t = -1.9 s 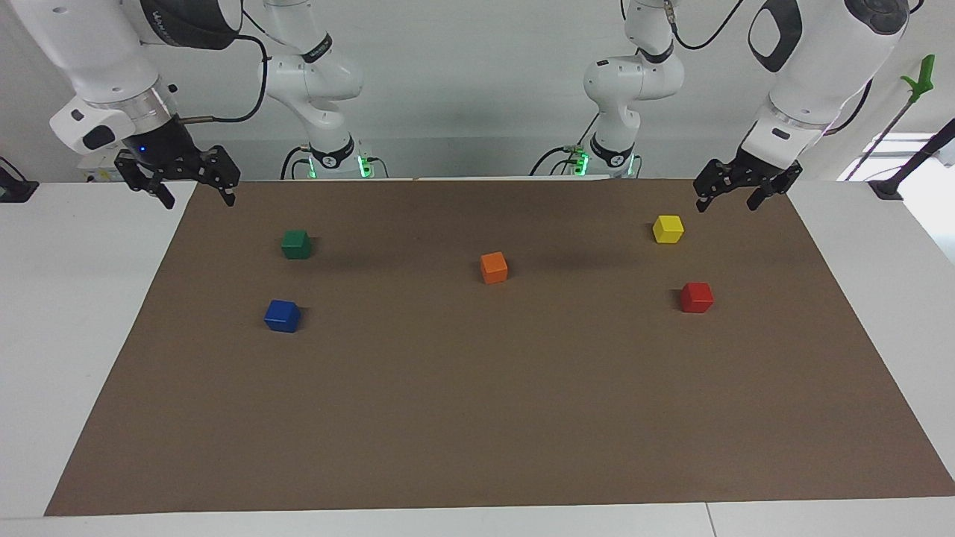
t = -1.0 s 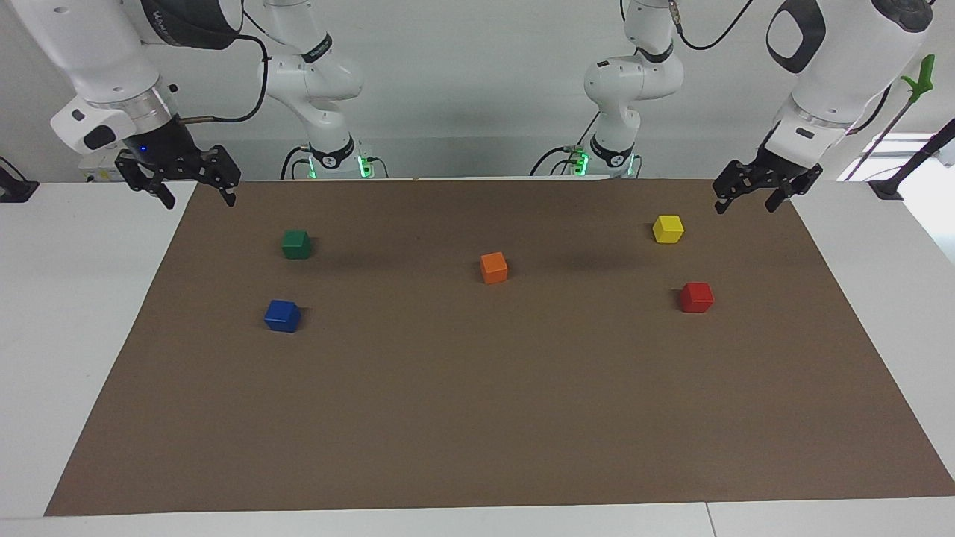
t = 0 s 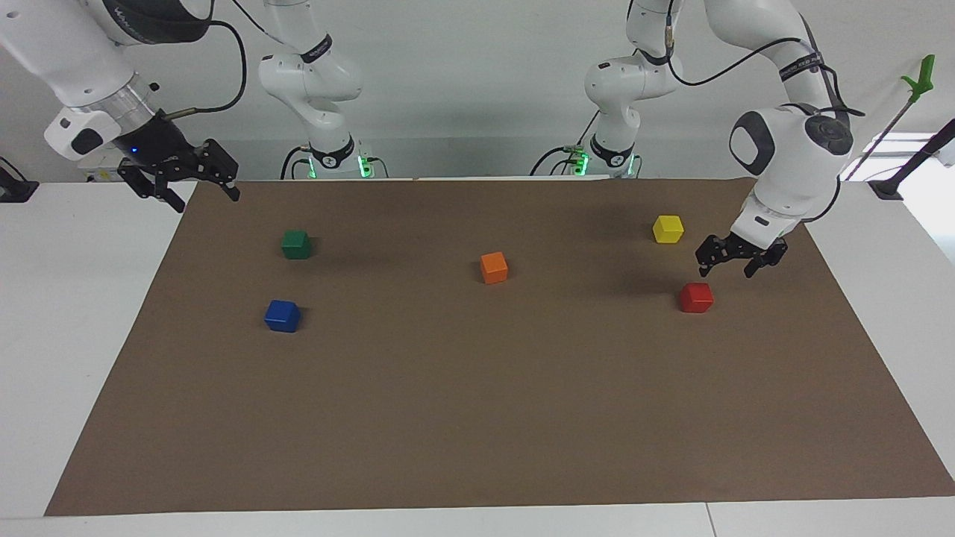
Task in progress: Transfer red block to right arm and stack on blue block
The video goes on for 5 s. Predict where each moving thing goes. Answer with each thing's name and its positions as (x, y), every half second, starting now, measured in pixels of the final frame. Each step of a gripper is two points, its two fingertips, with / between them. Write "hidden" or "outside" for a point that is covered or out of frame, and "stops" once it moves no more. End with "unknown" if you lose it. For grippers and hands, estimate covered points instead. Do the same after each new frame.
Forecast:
red block: (695, 297) (695, 297) (695, 297) (700, 298) (718, 292) (710, 274) (675, 254) (649, 213) (613, 196) (586, 181) (569, 159)
robot's left gripper: (705, 274)/(747, 274) (693, 289)/(733, 290) (689, 296)/(729, 296) (690, 302)/(714, 303) (712, 297)/(735, 295) (716, 289)/(726, 275) (681, 266)/(680, 246) (656, 227)/(655, 204) (621, 212)/(619, 186) (594, 200)/(592, 173) (577, 175)/(576, 149)
robot's right gripper: (184, 207)/(234, 197) (216, 221)/(258, 204) (254, 240)/(284, 215) (308, 242)/(320, 210) (376, 230)/(375, 195) (439, 202)/(427, 166) (460, 180)/(440, 146) (480, 189)/(453, 160) (499, 212)/(479, 181) (525, 212)/(506, 180) (548, 198)/(524, 162)

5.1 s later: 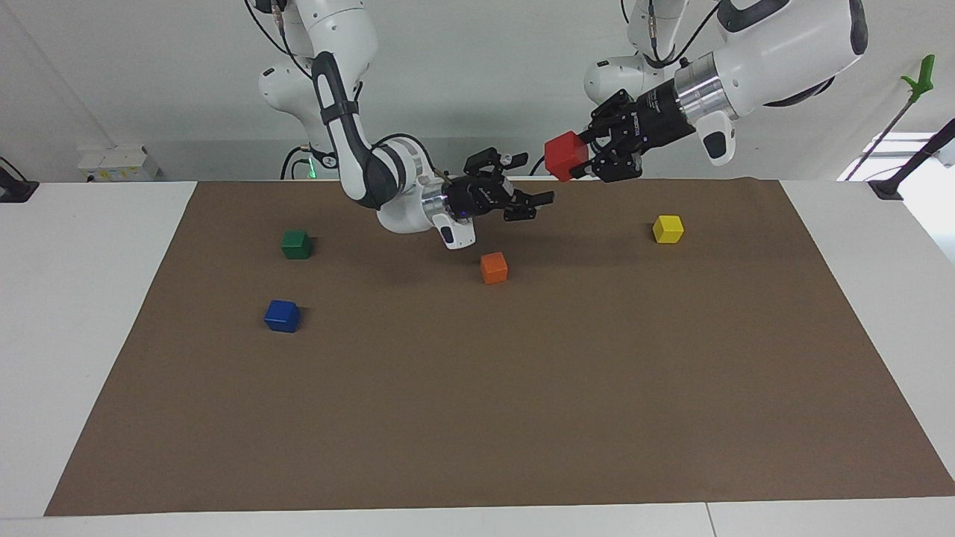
red block: (566, 155) (557, 155) (548, 160) (546, 162) (545, 163) (545, 163) (531, 175) (493, 193) (453, 196) (414, 198) (350, 201)
robot's left gripper: (574, 174)/(572, 147) (563, 173)/(562, 147) (555, 176)/(553, 151) (552, 179)/(551, 153) (553, 179)/(551, 153) (557, 183)/(553, 142) (557, 183)/(553, 138) (563, 190)/(558, 147) (636, 233)/(639, 200) (720, 242)/(746, 221) (720, 230)/(765, 221)
robot's right gripper: (552, 194)/(527, 158) (560, 186)/(534, 150) (563, 182)/(538, 147) (565, 174)/(550, 154) (565, 174)/(551, 153) (564, 176)/(550, 155) (553, 185)/(541, 164) (511, 211)/(503, 190) (467, 212)/(469, 191) (419, 216)/(432, 198) (351, 216)/(373, 202)

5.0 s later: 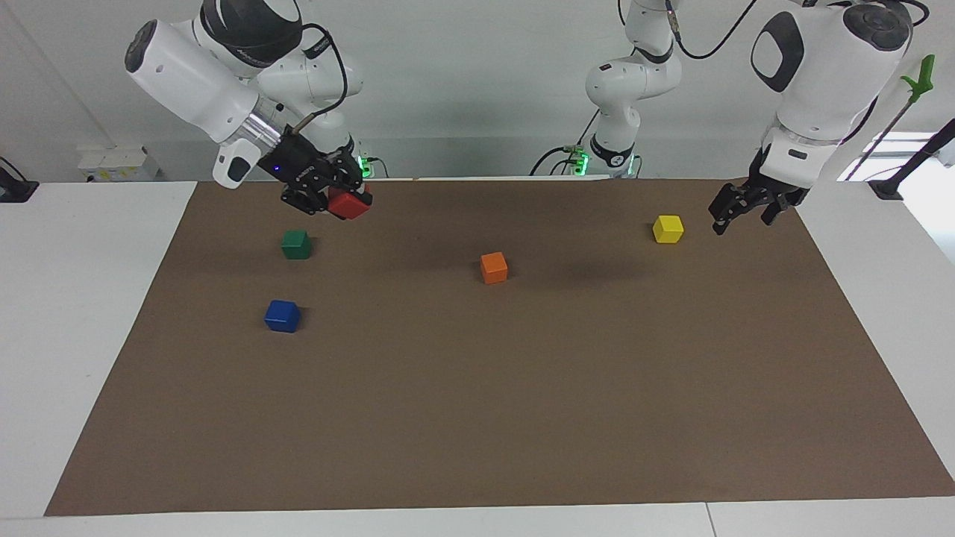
red block: (348, 201) (296, 215) (287, 245) (278, 276) (274, 293) (275, 300) stops
robot's left gripper: (720, 231)/(765, 221) (716, 232)/(761, 223) (714, 233)/(759, 224) (717, 234)/(763, 225) (726, 240)/(771, 230) (719, 240)/(765, 231) (713, 239)/(760, 231) (708, 237)/(755, 229) (688, 236)/(731, 231) (682, 227)/(727, 221) (684, 223)/(728, 218)
robot's right gripper: (348, 216)/(370, 202) (286, 226)/(315, 221) (264, 255)/(294, 254) (267, 289)/(295, 289) (261, 301)/(288, 302) (265, 310)/(291, 311) (260, 313)/(286, 315) (260, 313)/(286, 315) (250, 309)/(293, 313) (213, 283)/(263, 287) (188, 233)/(243, 231)

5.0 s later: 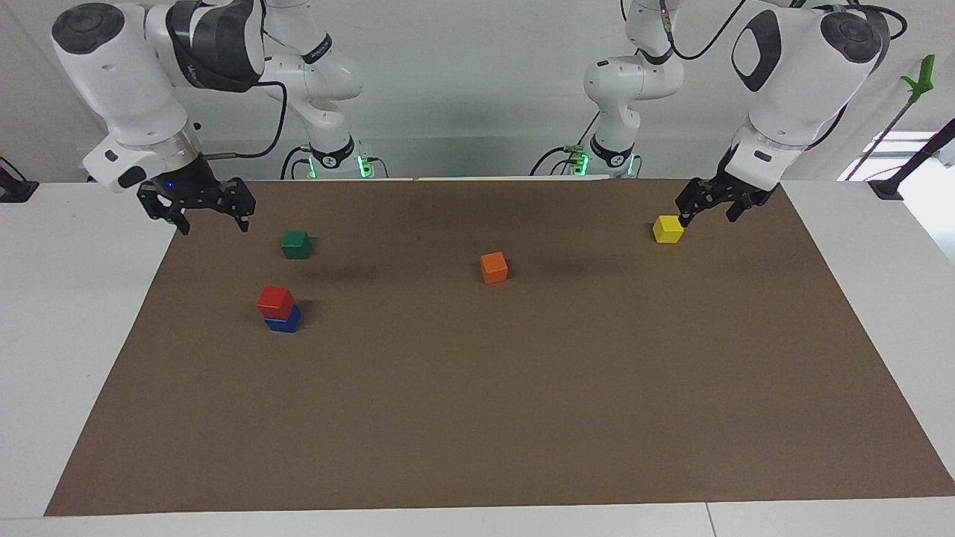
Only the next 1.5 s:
robot's right gripper: (188, 231)/(242, 229) (162, 197)/(220, 195) stops

